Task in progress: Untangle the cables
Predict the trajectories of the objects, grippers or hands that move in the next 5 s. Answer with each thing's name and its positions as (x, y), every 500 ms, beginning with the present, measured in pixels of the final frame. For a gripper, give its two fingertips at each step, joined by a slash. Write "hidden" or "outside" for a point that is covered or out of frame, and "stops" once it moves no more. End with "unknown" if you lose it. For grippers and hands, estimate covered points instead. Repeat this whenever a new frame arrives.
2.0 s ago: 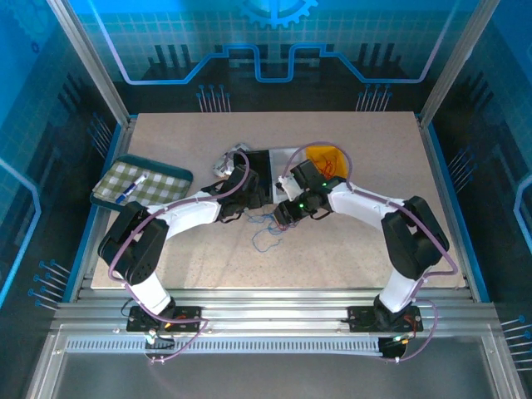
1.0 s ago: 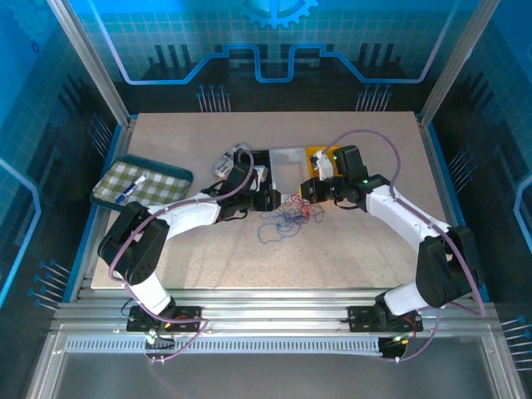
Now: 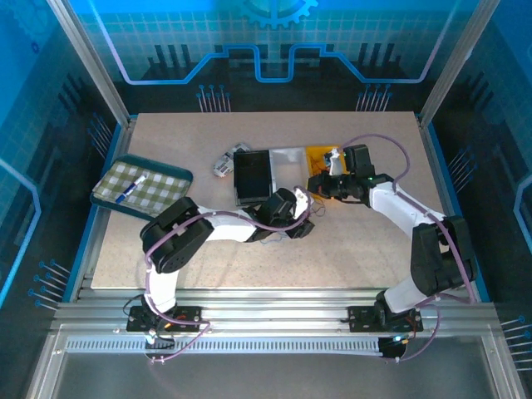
red cable: (311, 199) (321, 196) (332, 193) (377, 200) (357, 165) (330, 170) (326, 173) stops
purple cable: (307, 212) (295, 209) (284, 207) (276, 215) (293, 213) (295, 211) (295, 210) (295, 210) (291, 214) (280, 222) (275, 225)
purple cable: (291, 224) (277, 221) (262, 218) (257, 220) (271, 216) (270, 215) (270, 215) (270, 215) (267, 218) (258, 223) (254, 225)
blue cable: (278, 229) (261, 231) (244, 232) (238, 231) stops
robot's left gripper: (299, 211)/(310, 223) (293, 216)/(293, 216) (261, 217)/(261, 217) (244, 217)/(244, 217) (277, 208)/(277, 208) (283, 200)/(283, 200) (281, 200)/(281, 200) (281, 199)/(281, 199) (271, 196)/(283, 198) (254, 199)/(270, 200) (243, 203)/(259, 203)
robot's right gripper: (306, 187)/(306, 187) (320, 180)/(320, 180) (359, 179)/(359, 179) (409, 187)/(409, 187) (372, 151)/(372, 151) (335, 152)/(335, 152) (322, 167)/(322, 167) (320, 154)/(331, 155) (309, 179)/(322, 179) (286, 208)/(297, 205) (273, 211)/(278, 209)

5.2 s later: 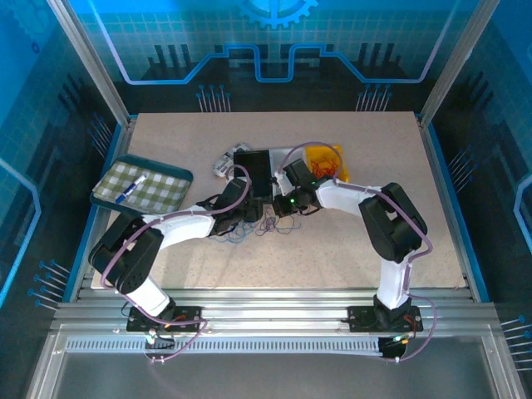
purple cable: (275, 224) (284, 206) (301, 201) (318, 195) (343, 196) (344, 217) (338, 221) (340, 221) (340, 221) (336, 220) (315, 209)
purple cable: (254, 225) (249, 222) (251, 220) (254, 219) (254, 219) (254, 223) (254, 224) (254, 224) (254, 225) (261, 228) (245, 234)
blue cable: (234, 232) (234, 234) (234, 234) (234, 234) (234, 234) (234, 234) (234, 234) (234, 234) (234, 234) (233, 235) (214, 239)
robot's left gripper: (241, 207)/(256, 207) (244, 214)/(244, 214) (243, 214)/(243, 214) (241, 214)/(241, 214) (240, 213)/(240, 213) (239, 213)/(242, 212) (263, 204)/(279, 212) (308, 209)/(318, 220) (313, 218)/(320, 230) (311, 221)/(311, 221) (247, 216)/(247, 216)
robot's right gripper: (275, 210)/(275, 210) (302, 181)/(302, 181) (362, 145)/(362, 145) (412, 126)/(412, 126) (506, 149)/(506, 149) (478, 163)/(478, 163) (394, 180)/(394, 180) (387, 179)/(387, 179) (389, 178)/(389, 178) (391, 178)/(391, 178) (418, 181)/(418, 181)

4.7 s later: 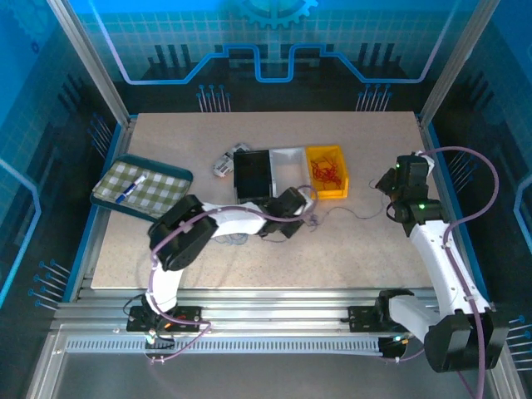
purple cable: (322, 216) (310, 204) (331, 210) (386, 218) (420, 223) hidden (323, 155) (306, 147) (302, 158) (299, 164) (288, 164)
purple cable: (263, 233) (233, 234) (226, 230) (218, 227) (219, 228) (227, 231) stops
blue cable: (230, 236) (203, 240) (197, 239) stops
black bin: (253, 177) (253, 177) (253, 177) (253, 177) (257, 178) (263, 179) stops
robot's left gripper: (291, 219)/(291, 219) (238, 216)/(238, 216) (221, 213)/(221, 213) (188, 214)/(188, 214) (233, 203)/(233, 203) (237, 207)/(237, 207) (227, 209)/(227, 209) stops
robot's right gripper: (395, 178)/(395, 178) (437, 186)/(437, 186) (463, 195)/(463, 195) (473, 200)/(473, 200) (413, 188)/(413, 188) (345, 128)/(345, 128) (319, 55)/(320, 55) (314, 48)/(314, 48) (303, 118)/(303, 118) (288, 144)/(288, 144) (253, 125)/(253, 125)

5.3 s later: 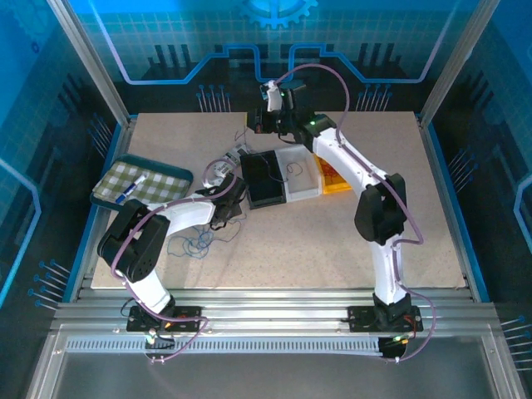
purple cable: (276, 164) (287, 165) (296, 168) (302, 172) (299, 174) stops
purple cable: (226, 230) (226, 230) (226, 230) (226, 230) (226, 230) (225, 228) (228, 218) (237, 208) (240, 209) (243, 205) (259, 186)
blue cable: (194, 242) (194, 242) (194, 242) (194, 242) (194, 242) (194, 242) (196, 241) (201, 239) (206, 238) (209, 236) (226, 224)
robot's left gripper: (223, 209)/(223, 209) (223, 209)/(223, 209) (223, 211)/(223, 211) (225, 209)/(225, 209) (224, 204)/(224, 204) (224, 201)/(224, 201) (231, 193)/(231, 193) (248, 196)/(248, 196) (253, 194)/(253, 194) (251, 191)/(257, 191) (248, 207)/(257, 207)
robot's right gripper: (245, 120)/(245, 120) (297, 135)/(297, 135) (337, 137)/(337, 137) (317, 136)/(317, 136) (298, 151)/(298, 151) (297, 164)/(301, 163) (294, 149)/(309, 147) (270, 174)/(281, 171) (255, 180)/(263, 177) (257, 174)/(257, 174) (284, 142)/(284, 142)

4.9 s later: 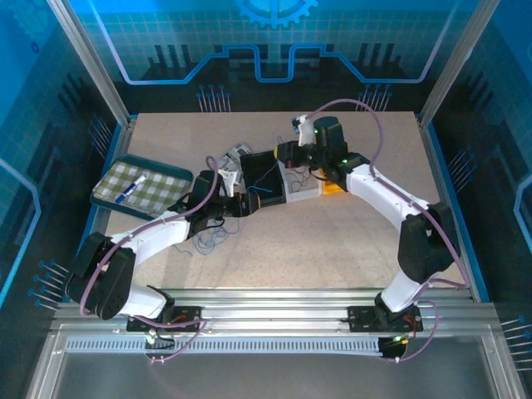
purple cable: (253, 189) (283, 173) (295, 165) (307, 155) (322, 141) (324, 136) (317, 136) (310, 138) (305, 144) (294, 157) (293, 170)
blue cable: (219, 228) (253, 210) (252, 209) (253, 209) (257, 213) stops
robot's left gripper: (249, 201)/(258, 201) (238, 219)/(247, 219) (232, 215)/(235, 214) (231, 212)/(231, 212) stops
robot's right gripper: (276, 151)/(276, 151) (313, 127)/(313, 127) (329, 124)/(329, 124) (390, 114)/(390, 114) (398, 115)/(398, 115) (331, 91)/(331, 91) (319, 101)/(319, 101) (326, 80)/(326, 80) (316, 95)/(316, 95) (303, 112)/(303, 112) (302, 146)/(302, 146)

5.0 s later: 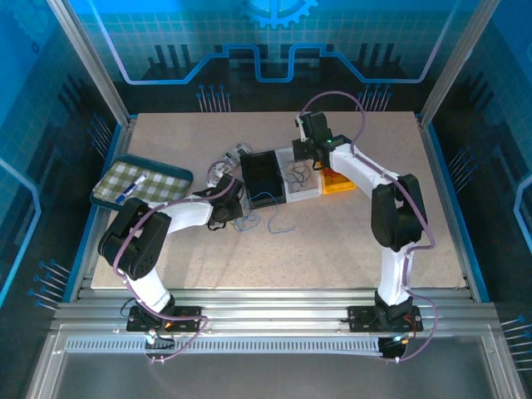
robot's right gripper: (302, 147)/(302, 147) (295, 162)/(295, 162) (318, 141)/(318, 141) (311, 140)/(311, 140) (293, 160)/(293, 160) (309, 164)/(309, 164) (302, 164)/(302, 164) (296, 171)/(303, 169) (298, 147)/(309, 144) (271, 207)/(281, 202) (274, 211)/(284, 207)

